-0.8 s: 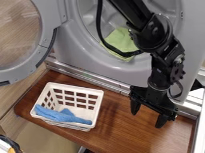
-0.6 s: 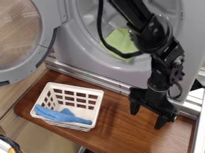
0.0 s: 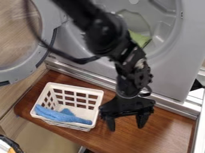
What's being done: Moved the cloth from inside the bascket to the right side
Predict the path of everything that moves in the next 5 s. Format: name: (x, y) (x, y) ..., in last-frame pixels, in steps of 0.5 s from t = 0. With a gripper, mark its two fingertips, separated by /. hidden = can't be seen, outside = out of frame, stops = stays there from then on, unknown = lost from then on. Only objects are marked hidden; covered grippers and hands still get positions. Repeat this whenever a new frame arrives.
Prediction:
blue cloth: (61, 116) (61, 116) (61, 116) (61, 116) (62, 116) (63, 112) (74, 103) (102, 99) (129, 113) (156, 132) (169, 144)
black gripper: (112, 131)/(140, 128) (78, 136)/(104, 122) (68, 134)/(89, 116) (58, 131)/(73, 110) (59, 125)/(68, 113) (63, 116)/(67, 113) (75, 100)/(79, 97) (100, 92)/(106, 88) (125, 106)/(131, 103) (151, 125)/(156, 123) (160, 139)/(165, 138)

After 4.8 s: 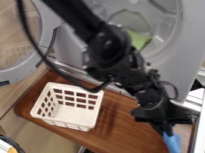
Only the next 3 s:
blue cloth: (172, 144) (164, 145) (155, 147) (149, 144) (149, 146) (146, 143) (142, 142)
black gripper: (166, 136)/(170, 136) (152, 142)/(157, 142) (138, 148)/(144, 148) (119, 151)/(129, 152) (121, 143)/(143, 145) (125, 135)/(153, 139) (126, 125)/(156, 129)

